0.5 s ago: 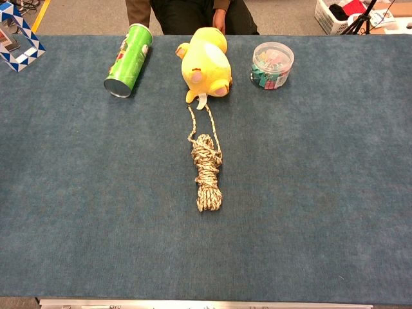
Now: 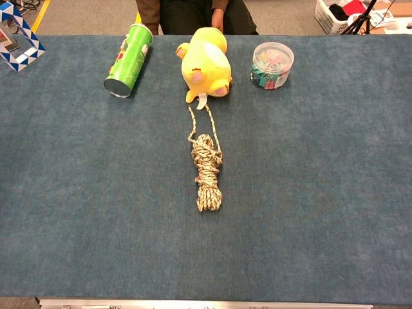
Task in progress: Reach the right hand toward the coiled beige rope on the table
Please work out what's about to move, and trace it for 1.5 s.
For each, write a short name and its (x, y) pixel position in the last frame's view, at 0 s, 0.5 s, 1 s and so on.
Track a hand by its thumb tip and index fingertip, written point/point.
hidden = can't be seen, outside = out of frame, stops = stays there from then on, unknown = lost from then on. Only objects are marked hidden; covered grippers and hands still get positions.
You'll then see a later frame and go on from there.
black and white robot hand: outside outside (340, 105)/(280, 68) (299, 119)/(227, 82)
human hand on the right: (213, 31)/(218, 37) (212, 30)/(217, 37) (205, 29)/(210, 36) (191, 33)/(196, 37)

